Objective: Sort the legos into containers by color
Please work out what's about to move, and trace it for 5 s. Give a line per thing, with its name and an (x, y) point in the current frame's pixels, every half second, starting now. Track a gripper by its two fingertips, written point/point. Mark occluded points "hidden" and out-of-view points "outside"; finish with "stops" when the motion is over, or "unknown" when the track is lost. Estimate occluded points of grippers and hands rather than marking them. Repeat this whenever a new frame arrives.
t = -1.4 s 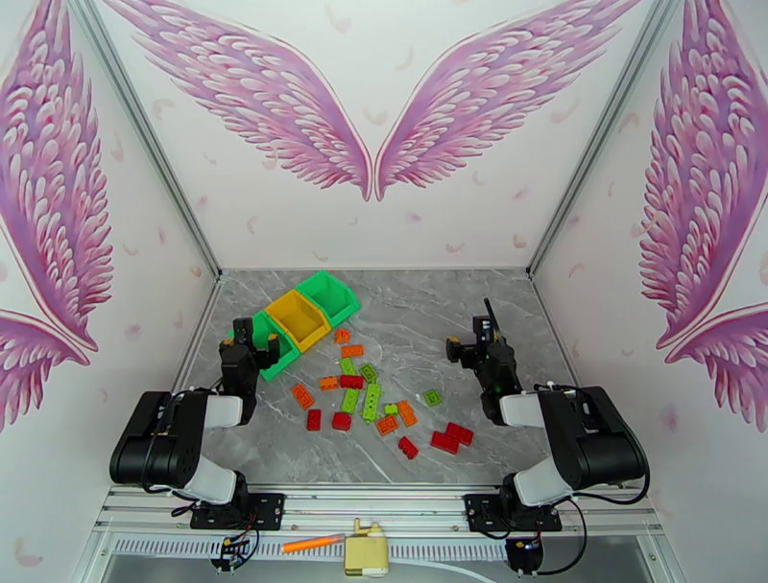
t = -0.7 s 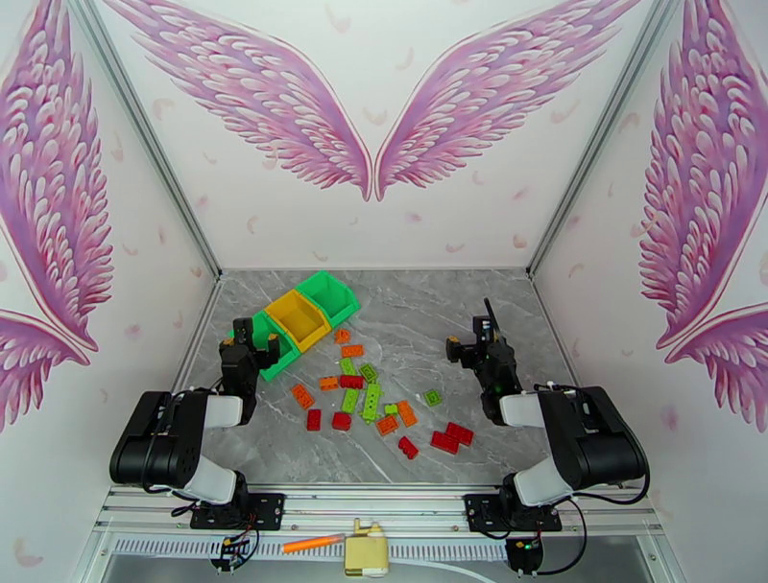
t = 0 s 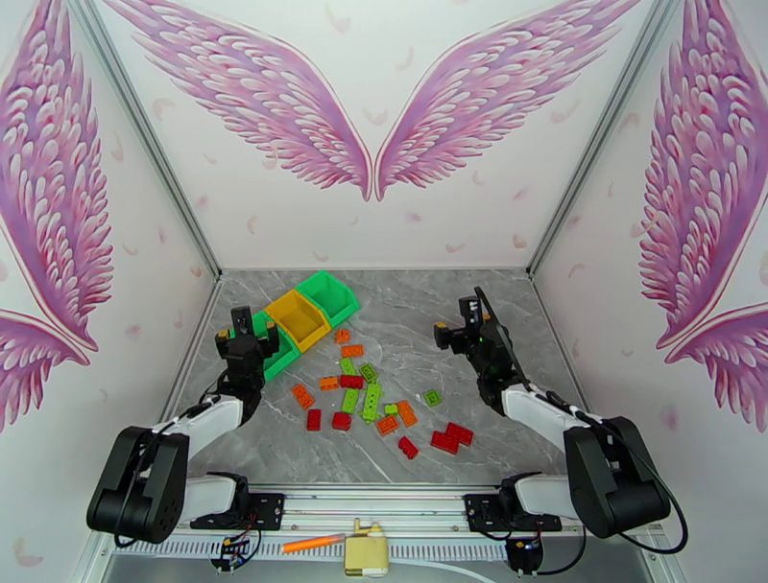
green bin: (265, 344) (264, 344) (263, 343) (273, 337) (299, 323) (324, 308) (335, 303) stops
yellow bin: (296, 320) (296, 320) (296, 320) (307, 318) (335, 311) (362, 304) (374, 302) stops
green bin: (328, 298) (328, 298) (328, 298) (340, 298) (370, 299) (400, 301) (413, 302) stops
left gripper: (222, 333)/(271, 324) (245, 334)/(284, 322) (267, 335)/(297, 320) (291, 332)/(313, 318) (316, 323)/(332, 315) (341, 314)/(351, 312) (335, 304)/(359, 303) (302, 304)/(346, 301) (275, 329)/(320, 323) stops
right gripper: (440, 325)/(488, 317) (418, 332)/(464, 321) (395, 340)/(440, 325) (383, 344)/(427, 328) (385, 343)/(430, 330) (388, 342)/(432, 333) (388, 344)/(431, 335) (376, 351)/(415, 338) (358, 365)/(386, 351) (360, 372)/(381, 360) (366, 364)/(383, 354)

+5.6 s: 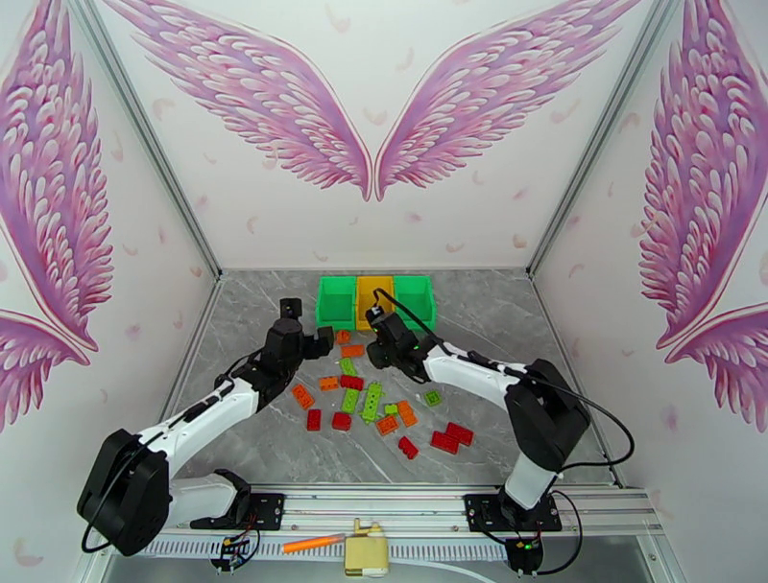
orange lego brick: (302, 396) (302, 396) (302, 396) (302, 396) (302, 396) (302, 396) hidden hidden hidden hidden (341, 308)
left gripper: (277, 336)/(325, 333) (286, 333)/(334, 338) (295, 329)/(343, 343) (283, 341)/(334, 345) (287, 379)/(318, 366) (292, 397)/(318, 383) (295, 399)/(311, 390) (295, 398)/(311, 389) (312, 344)/(328, 337) (325, 302)/(341, 298) (328, 302)/(348, 298)
right gripper: (373, 355)/(386, 347) (369, 333)/(388, 326) (366, 312)/(390, 305) (364, 305)/(398, 300) (366, 313)/(407, 306) (366, 316)/(407, 308) (366, 316)/(407, 308) (366, 317)/(407, 310) (373, 321)/(415, 313) (376, 324)/(419, 317) (380, 322)/(423, 316)

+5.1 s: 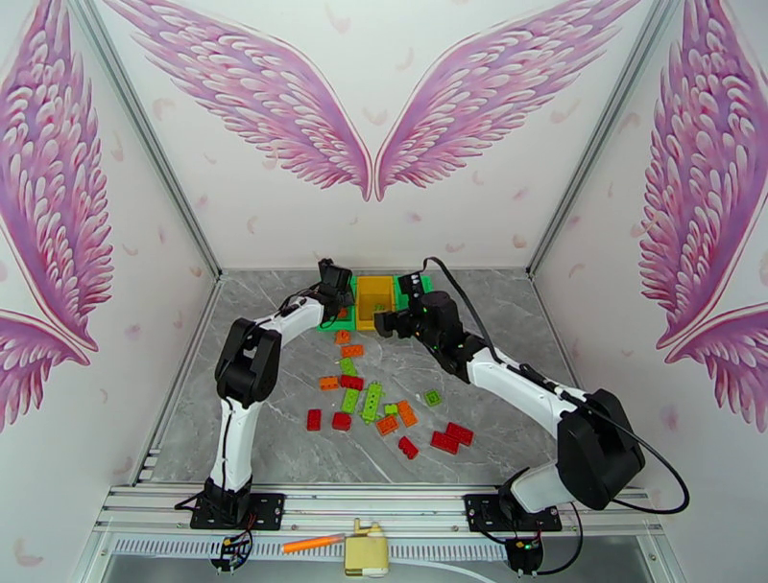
red lego brick: (350, 381) (350, 381) (350, 381) (350, 381) (350, 381) (351, 382) hidden hidden hidden (415, 301) (411, 308)
left gripper: (329, 302)/(349, 298) (310, 293)/(348, 288) (262, 305)/(305, 312) (239, 307)/(283, 316) (237, 308)/(281, 317) (234, 308)/(279, 318) (243, 318)/(289, 324) (277, 326)/(322, 338) (309, 330)/(352, 351) (318, 332)/(358, 357) (317, 330)/(358, 356)
right gripper: (380, 321)/(424, 316) (382, 338)/(422, 323) (355, 375)/(372, 348) (343, 389)/(354, 363) (344, 390)/(353, 370) (346, 388)/(353, 374) (357, 361)/(367, 349) (392, 327)/(406, 320) (420, 304)/(434, 301) (414, 298)/(426, 294) (409, 294)/(436, 290)

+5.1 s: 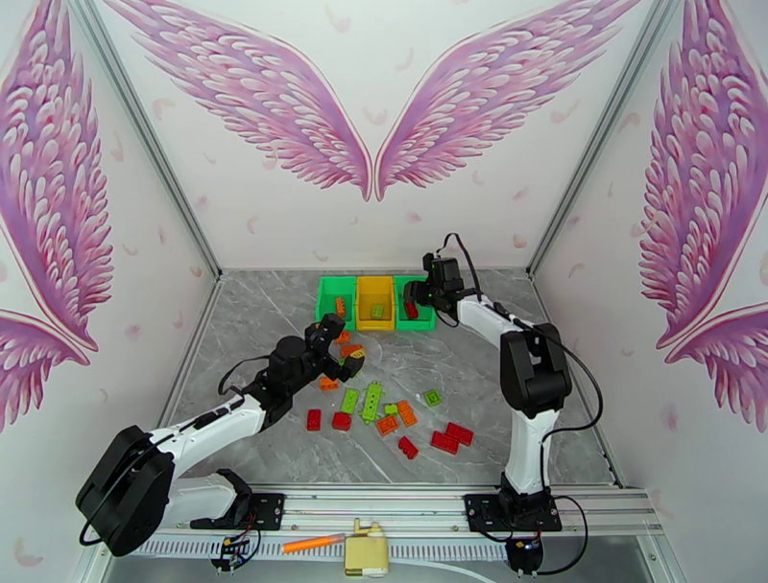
orange lego brick: (329, 383) (329, 383) (329, 383) (329, 383) hidden hidden hidden hidden (347, 305) stops
left gripper: (317, 330)/(358, 355) (313, 335)/(352, 347) (317, 361)/(347, 360) (319, 380)/(343, 378) (322, 384)/(340, 381) (325, 361)/(342, 358) (330, 308)/(347, 307) (329, 296)/(344, 296) (316, 294)/(349, 293) (279, 301)/(319, 301) (248, 306)/(293, 309)
right gripper: (408, 294)/(439, 289) (407, 300)/(445, 296) (402, 317)/(443, 307) (401, 318)/(442, 309) (401, 319)/(442, 310) (395, 325)/(436, 313) (382, 339)/(421, 323) (380, 339)/(421, 323) (380, 339)/(421, 323) (354, 358)/(389, 339) (333, 375)/(361, 354)

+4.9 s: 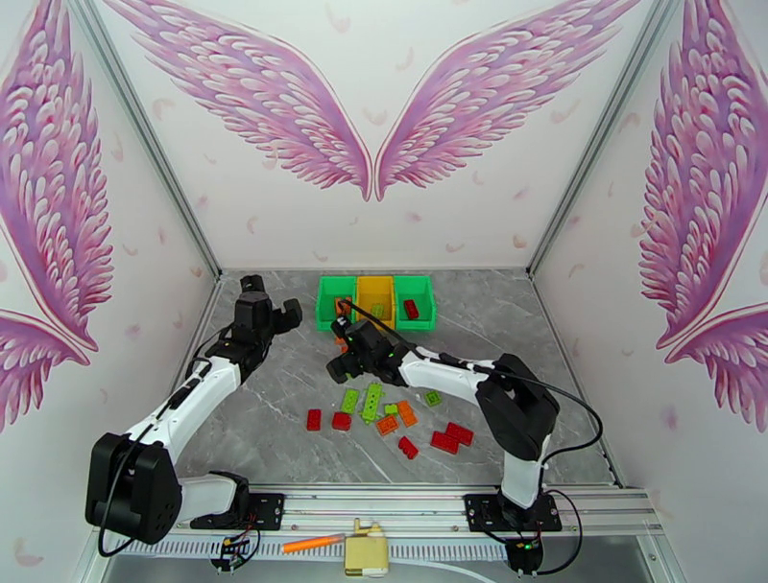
left gripper: (250, 306)/(294, 308) (246, 307)/(291, 310) (247, 308)/(292, 311) (247, 308)/(292, 311) (264, 315)/(308, 323) (280, 323)/(325, 336) (296, 330)/(342, 349) (299, 330)/(344, 350) (297, 334)/(343, 352) (295, 352)/(339, 362) (299, 389)/(336, 393)
right gripper: (334, 373)/(362, 351) (333, 380)/(358, 359) (338, 380)/(358, 361) (342, 374)/(355, 364) (353, 347)/(366, 338) (364, 321)/(378, 313) (376, 294)/(389, 288) (372, 296)/(385, 290) (369, 299)/(388, 291) (366, 301)/(399, 289) (367, 314)/(405, 301)

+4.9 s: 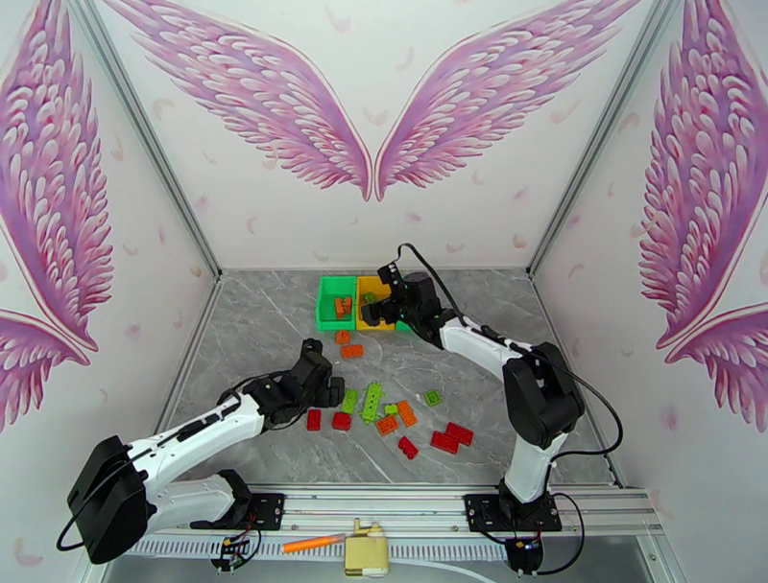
red lego brick: (313, 420) (313, 420) hidden hidden (378, 329) (407, 299) (415, 289) hidden (406, 312) stops
left gripper: (299, 383)/(337, 387) (300, 414)/(329, 416) (306, 420)/(322, 421) (313, 399)/(329, 402) (370, 326)/(384, 336) (399, 296)/(411, 306) (408, 288)/(420, 295) (400, 285)/(424, 296) (380, 284)/(412, 300) (354, 319)/(384, 350) (358, 343)/(378, 379)
right gripper: (367, 313)/(404, 300) (367, 317)/(406, 304) (368, 318)/(406, 305) (373, 323)/(413, 310) (408, 320)/(454, 314) (422, 325)/(470, 321) (425, 326)/(473, 323) (425, 326)/(473, 323) (428, 344)/(476, 339) (431, 372)/(470, 362) (420, 397)/(449, 383)

